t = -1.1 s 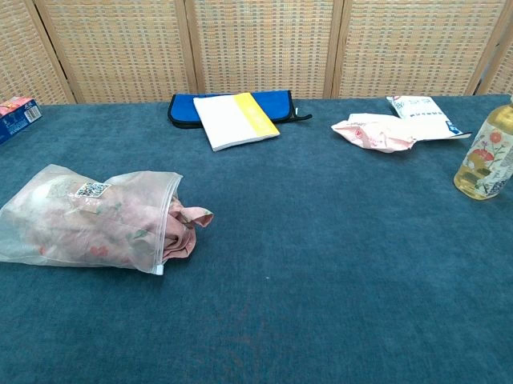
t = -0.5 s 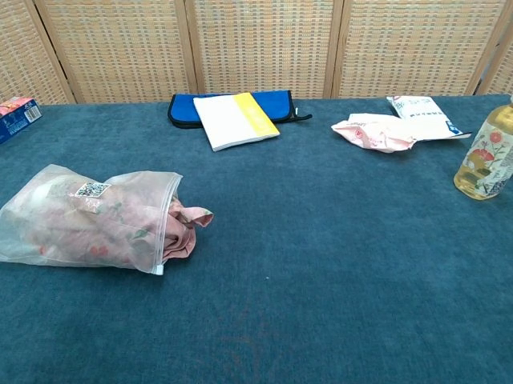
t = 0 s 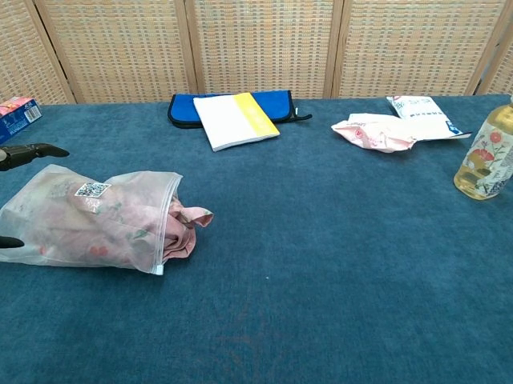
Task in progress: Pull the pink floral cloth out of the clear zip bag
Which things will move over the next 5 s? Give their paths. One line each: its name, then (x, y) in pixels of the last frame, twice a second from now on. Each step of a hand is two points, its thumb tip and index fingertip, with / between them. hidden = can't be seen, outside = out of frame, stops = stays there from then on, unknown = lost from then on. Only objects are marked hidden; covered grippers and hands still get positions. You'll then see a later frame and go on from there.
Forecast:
clear zip bag: (91, 222) (91, 223) (96, 205) (139, 140) (213, 103) (271, 100) (287, 97) (291, 95) (271, 107) (242, 126) (242, 205)
pink floral cloth: (111, 222) (115, 222) (115, 201) (162, 134) (239, 97) (299, 94) (312, 90) (314, 86) (293, 100) (265, 122) (274, 199)
left robot hand: (23, 243)/(68, 154) (61, 252)/(96, 169) (86, 227)/(95, 169) (123, 175)/(124, 106) (192, 138)/(189, 69) (247, 134)/(241, 67) (259, 132)/(251, 66) (262, 131)/(252, 65) (244, 141)/(236, 75) (219, 155)/(214, 90) (191, 208)/(208, 134)
right robot hand: outside outside outside outside outside (433, 65)/(394, 6) (412, 64)/(383, 14) (392, 53)/(379, 17) (371, 67)/(361, 37) (347, 98)/(340, 70) (345, 174)/(337, 151)

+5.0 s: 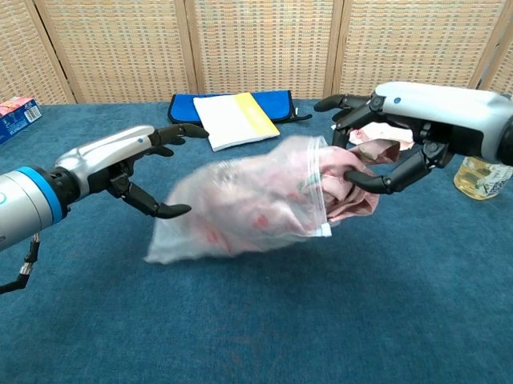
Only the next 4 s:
clear zip bag: (242, 205) (264, 226) (263, 228) (262, 229) (261, 228) (261, 228) (262, 223) (216, 191) (144, 154)
pink floral cloth: (274, 199) (292, 226) (291, 230) (290, 232) (289, 231) (289, 229) (290, 222) (313, 191) (345, 158)
left robot hand: (191, 208)/(208, 134) (151, 199)/(178, 122) (155, 195)/(190, 139) (178, 205)/(209, 168) (182, 204)/(208, 177) (185, 199)/(200, 184) (182, 196)/(193, 184) (130, 161)/(137, 150) (56, 119)/(62, 108)
right robot hand: (345, 174)/(337, 151) (371, 208)/(363, 190) (371, 216)/(362, 197) (367, 222)/(358, 202) (365, 219)/(357, 200) (366, 216)/(358, 196) (372, 206)/(363, 187) (406, 175)/(398, 156) (446, 146)/(438, 126)

